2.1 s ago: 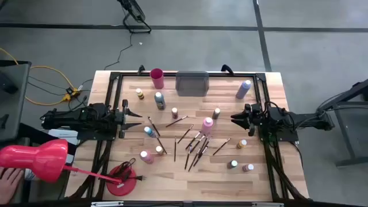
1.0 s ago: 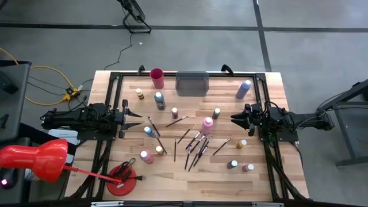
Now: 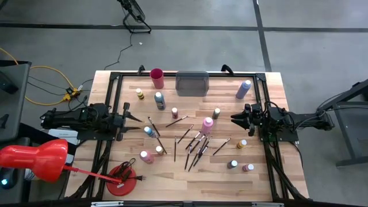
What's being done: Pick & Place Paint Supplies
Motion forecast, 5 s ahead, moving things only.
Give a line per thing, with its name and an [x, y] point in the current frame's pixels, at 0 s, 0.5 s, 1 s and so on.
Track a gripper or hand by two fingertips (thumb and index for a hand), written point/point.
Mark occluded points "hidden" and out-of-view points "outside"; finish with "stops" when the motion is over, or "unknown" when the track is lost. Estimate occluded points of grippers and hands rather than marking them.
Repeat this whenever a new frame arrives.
small blue paint bottle: [149, 132] [149, 132] [149, 132] [149, 132] [149, 132] [149, 132] [150, 130] [152, 127] [161, 113] [172, 97] [182, 81]
robot's left gripper: [143, 123]/[141, 129] [148, 124]/[147, 131] [147, 124]/[142, 136] [148, 121]/[145, 132] [149, 123]/[147, 134] [148, 127]/[147, 132] [149, 128]/[147, 132] [151, 125]/[149, 129] [159, 101]/[159, 106] [181, 81]/[182, 85] [184, 75]/[186, 78]

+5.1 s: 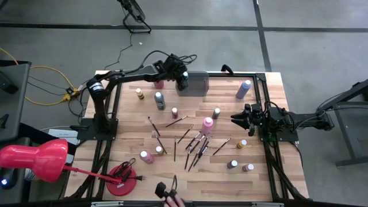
human hand: [183, 201]/[175, 194] [181, 194]/[170, 184] [178, 188]/[165, 176] [177, 187]/[164, 175] [177, 186]/[163, 174] [176, 187]/[163, 175] outside outside outside outside outside
robot's left gripper: [184, 73]/[186, 76] [183, 74]/[184, 78] [181, 75]/[181, 79] [180, 76]/[180, 79] [179, 75]/[179, 80] [180, 73]/[180, 78] [176, 67]/[177, 76] [157, 74]/[158, 82] [144, 83]/[147, 92] [137, 88]/[143, 98] [135, 87]/[143, 95]

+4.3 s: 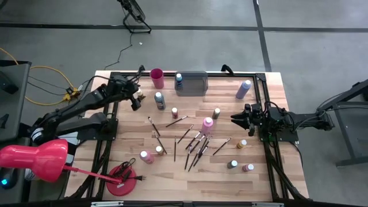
small yellow paint bottle: [140, 94] [140, 94] [140, 94] [141, 94] [142, 94] [147, 84] [164, 77] [179, 81] stops
robot's left gripper: [140, 86]/[145, 97] [135, 88]/[142, 97] [134, 89]/[142, 95] [137, 90]/[142, 94] [141, 91]/[144, 93] [147, 80]/[149, 83] [164, 70]/[166, 74] [182, 77]/[184, 81] [182, 80]/[183, 83] stops

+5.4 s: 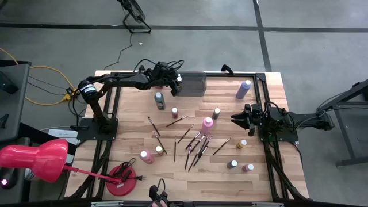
robot's left gripper: [179, 78]/[181, 82] [179, 78]/[181, 82] [179, 76]/[182, 83] [177, 77]/[178, 85] [162, 87]/[161, 96] [156, 98]/[154, 107] [143, 133]/[136, 140] [145, 152]/[136, 158] [149, 152]/[141, 159] [152, 156]/[144, 162] [150, 158]/[145, 161]

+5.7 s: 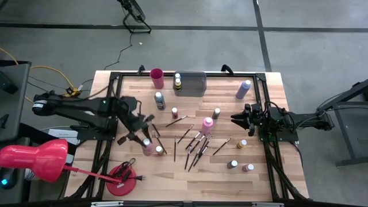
pink paint bottle: [147, 147] [167, 120] [187, 92] [200, 77] stops
robot's left gripper: [151, 142]/[147, 146] [177, 103]/[176, 108] [198, 71]/[199, 75] [202, 67]/[204, 70] [201, 65]/[203, 69] [201, 65]/[203, 69] [201, 66]/[203, 70] [198, 67]/[200, 72] [181, 96]/[178, 101] [179, 104]/[173, 112] [177, 108]/[172, 115]

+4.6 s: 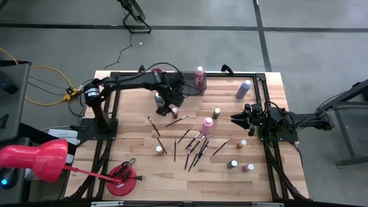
small dark red paint bottle: [175, 113] [175, 113] [175, 113] [175, 113] [178, 104] [183, 89] [183, 85] hidden hidden hidden hidden
human hand: outside outside outside outside outside outside [188, 206]/[186, 200] [186, 200]/[184, 194] [184, 198]/[183, 192] [183, 201]/[181, 195] outside
robot's left gripper: [178, 105]/[173, 113] [177, 107]/[172, 115] [177, 108]/[172, 115] [176, 109]/[173, 114] [179, 105]/[177, 108] [182, 83]/[181, 87] [180, 84]/[180, 88] [175, 83]/[176, 87] [175, 82]/[176, 89] [175, 79]/[175, 87] [172, 101]/[166, 108]

